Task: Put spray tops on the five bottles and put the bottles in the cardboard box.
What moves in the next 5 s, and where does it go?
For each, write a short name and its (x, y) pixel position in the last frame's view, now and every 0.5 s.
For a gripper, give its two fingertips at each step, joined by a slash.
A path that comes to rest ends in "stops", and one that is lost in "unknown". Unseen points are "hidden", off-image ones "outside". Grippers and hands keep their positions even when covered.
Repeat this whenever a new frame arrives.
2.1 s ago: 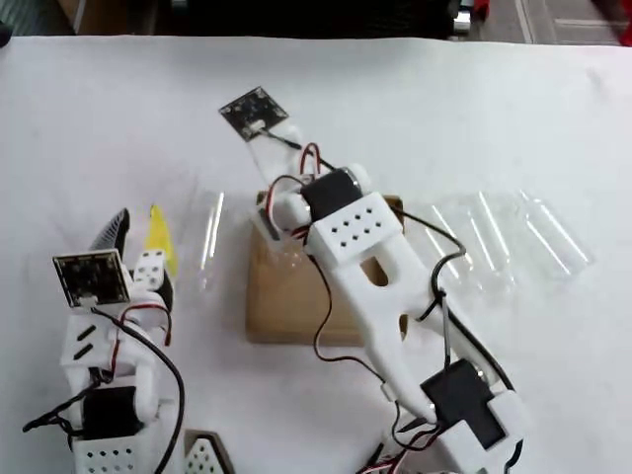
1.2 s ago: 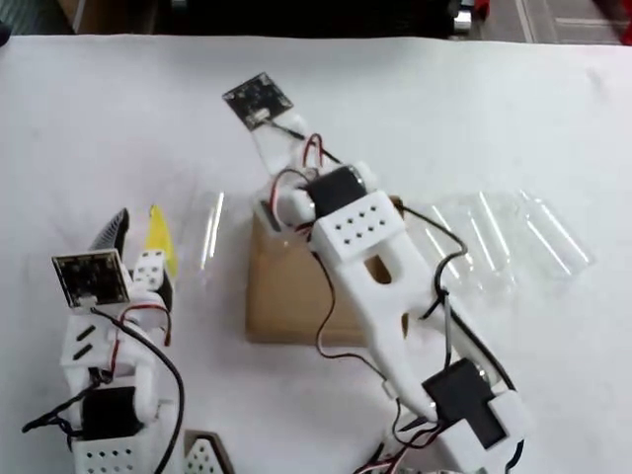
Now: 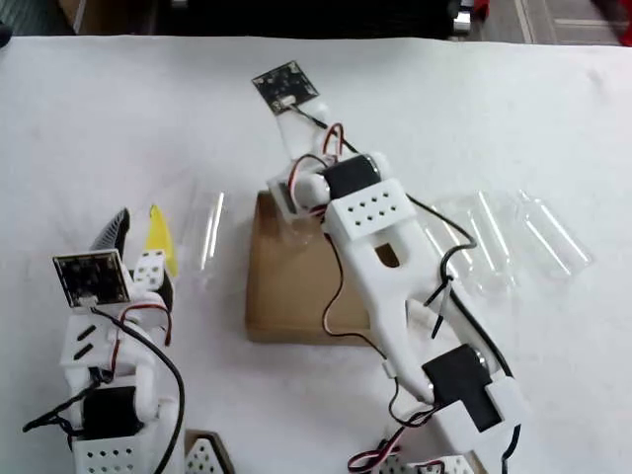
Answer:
left gripper: (126, 208)/(154, 203) (126, 208)/(154, 203) (126, 208)/(154, 203) (126, 208)/(154, 203) (126, 208)/(154, 203) (126, 208)/(154, 203) (126, 208)/(154, 203) (126, 211)/(154, 206) (117, 210)/(148, 207) (96, 211)/(125, 225) (50, 229)/(70, 253)
right gripper: (286, 198)/(314, 189) (277, 200)/(308, 190) (272, 202)/(304, 192) (271, 202)/(304, 192) (271, 202)/(304, 192) (270, 199)/(303, 188) (269, 179)/(298, 169) (340, 187)/(364, 181) (453, 231)/(469, 231) (459, 250)/(470, 251) (454, 248)/(464, 250)

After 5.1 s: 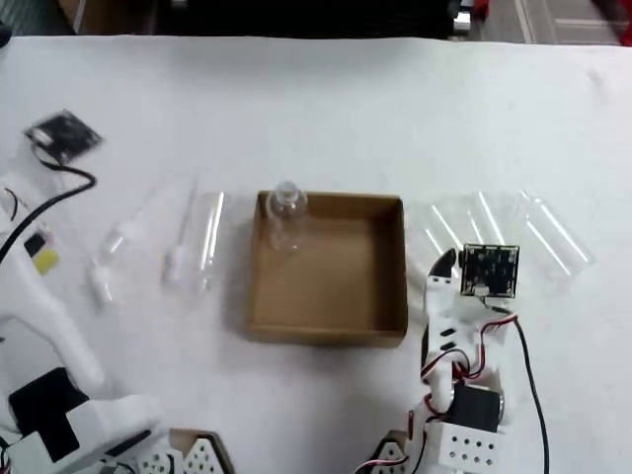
white spray top with tube: (95, 270) (95, 270) hidden hidden hidden hidden hidden (12, 370) (8, 368) hidden hidden
white spray top with tube: (134, 223) (134, 223) (145, 228) (154, 235) (162, 240) stops
left gripper: (39, 232)/(57, 257) (77, 249)/(97, 261) (87, 269)/(102, 279) (62, 295)/(75, 307) (41, 331)/(53, 344) (39, 391)/(48, 404) (36, 393)/(43, 407) (41, 381)/(51, 397) (41, 383)/(51, 399) (26, 339)/(39, 348) outside
right gripper: (453, 248)/(463, 250) (424, 256)/(433, 254) (423, 256)/(433, 254) (423, 256)/(433, 254) (423, 256)/(433, 254) (423, 256)/(433, 254) (417, 257)/(427, 255) stops

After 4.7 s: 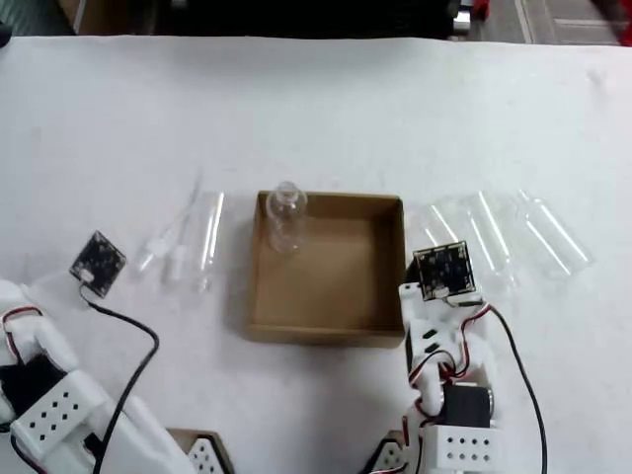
left gripper: (20, 321)/(34, 328) outside outside (5, 288)/(18, 314) (8, 331)/(18, 359) (4, 342)/(14, 370) (12, 345)/(23, 369) (23, 339)/(37, 363) (25, 339)/(38, 359) (23, 341)/(35, 358) (23, 288)/(37, 302)

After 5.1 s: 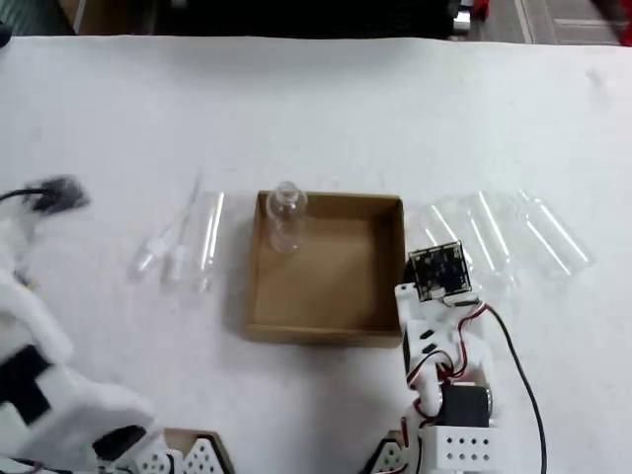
white spray top with tube: hidden (172, 163) (235, 167) (263, 178) (279, 189) (302, 198) (325, 206) (331, 210) (327, 211) (325, 213) (338, 219)
left gripper: (24, 275)/(38, 288) (129, 132)/(153, 135) (219, 105)/(246, 109) (245, 109)/(273, 117) (261, 116)/(289, 127) (295, 131)/(321, 144) (329, 146)/(353, 161) (338, 155)/(362, 170) (331, 159)/(355, 174) (328, 163)/(352, 179) (340, 170)/(363, 187)
right gripper: (411, 258)/(421, 256) (412, 258)/(421, 256) (432, 252)/(441, 253) (368, 261)/(376, 258) (300, 269)/(307, 263) (307, 260)/(315, 252) (313, 251)/(324, 241) (321, 242)/(331, 234) (329, 235)/(338, 228) (334, 232)/(343, 226) (334, 241)/(344, 235)

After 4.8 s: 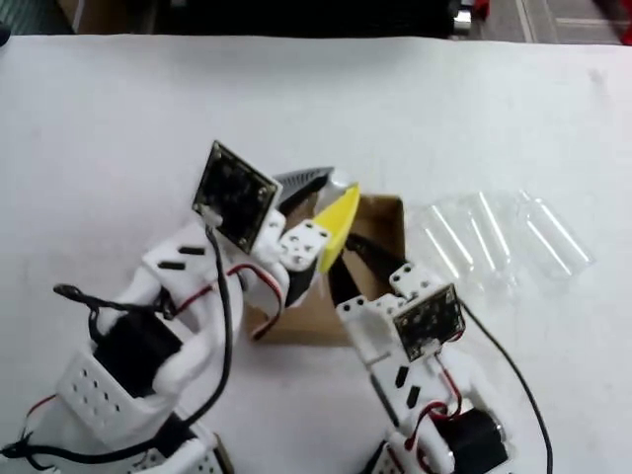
white spray top with tube: (333, 217) (346, 221) (347, 219) (353, 219) (359, 218) (364, 216) (311, 187) (244, 150) (233, 162) (233, 170) hidden
left gripper: (335, 168)/(357, 184) (349, 173)/(372, 192) (352, 171)/(374, 190) (350, 169)/(374, 187) (337, 177)/(361, 195) (339, 179)/(363, 198) (301, 142)/(325, 162) (228, 103)/(257, 118) (229, 124)/(258, 137) (229, 136)/(256, 147) (237, 122)/(263, 132)
right gripper: (333, 239)/(343, 233) (336, 245)/(347, 237) (319, 256)/(331, 247) (336, 237)/(347, 230) (353, 228)/(363, 220) (360, 222)/(370, 214) (363, 219)/(371, 215) (361, 222)/(370, 218) (374, 232)/(383, 227) (398, 235)/(406, 231) (403, 235)/(411, 232)

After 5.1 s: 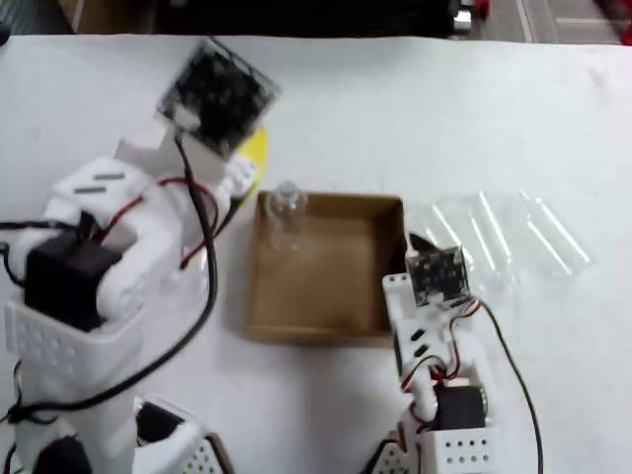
left gripper: (239, 118)/(265, 127) (259, 99)/(284, 104) (277, 85)/(301, 87) (282, 92)/(307, 95) (288, 100)/(312, 103) (293, 108)/(317, 111) (296, 117)/(319, 120) (299, 125)/(322, 129) (237, 131)/(262, 135) (176, 137)/(203, 140) (126, 141)/(155, 144)

